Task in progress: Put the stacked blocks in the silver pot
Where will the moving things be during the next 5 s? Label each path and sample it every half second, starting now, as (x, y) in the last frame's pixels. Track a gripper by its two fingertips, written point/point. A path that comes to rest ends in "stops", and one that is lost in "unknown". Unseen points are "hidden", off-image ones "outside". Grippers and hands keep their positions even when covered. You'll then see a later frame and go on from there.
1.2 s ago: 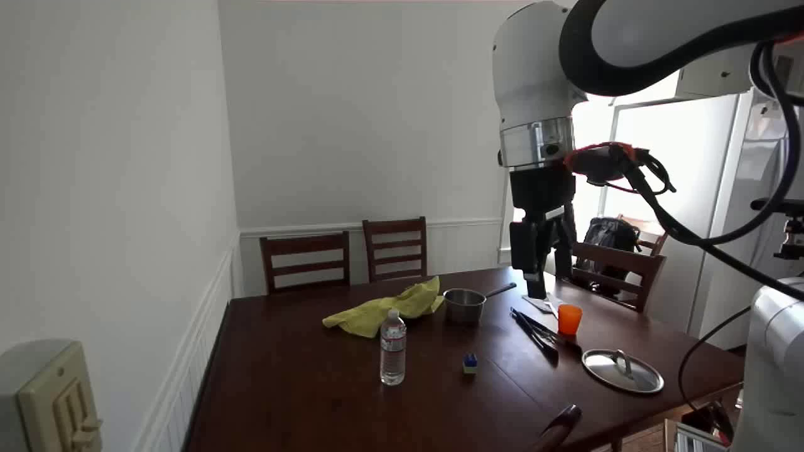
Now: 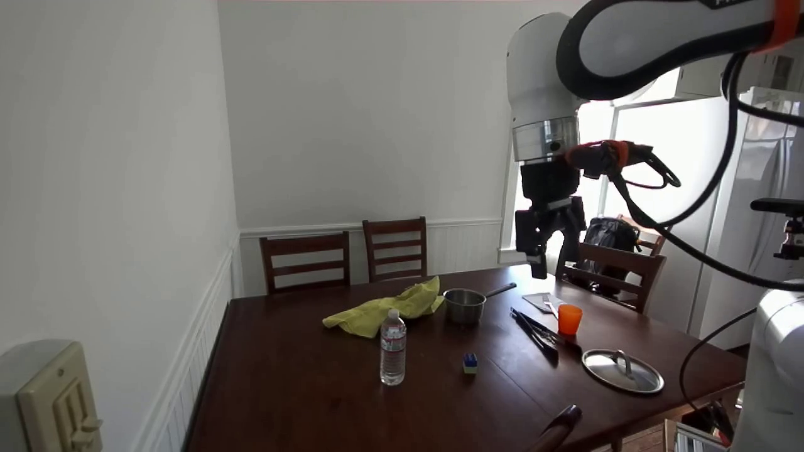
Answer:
gripper: (570, 260)/(539, 275) (590, 240)/(556, 245) (563, 255)/(530, 262) (564, 309)/(529, 314) (553, 307)/(520, 310) (522, 308)/(494, 300) (502, 336)/(473, 326) (498, 339)/(469, 330) (485, 360)/(455, 358) (489, 362)/(460, 364) (487, 358)/(463, 359)

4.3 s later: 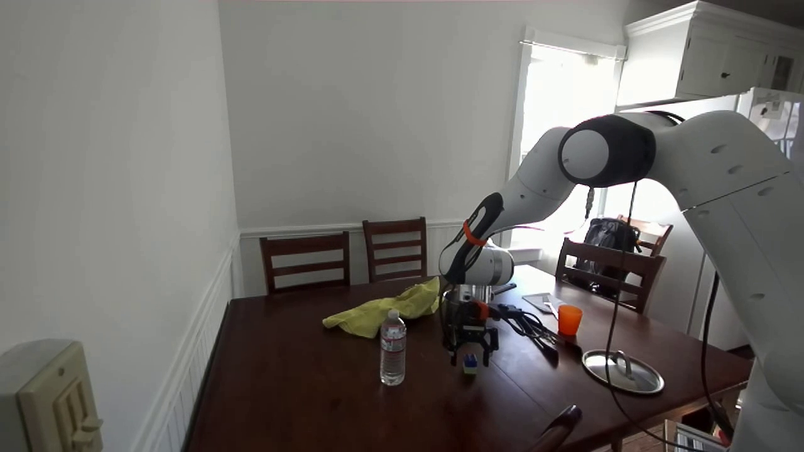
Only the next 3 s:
stacked blue and green blocks: (470, 364) (471, 364) (472, 364) (469, 355) (461, 327) (460, 298) (466, 269)
gripper: (485, 365)/(455, 365) (490, 361)/(463, 363) (484, 359)/(464, 360) (480, 365)/(469, 365) (465, 319)/(454, 319) (463, 294)/(453, 293) (475, 275)/(466, 272)

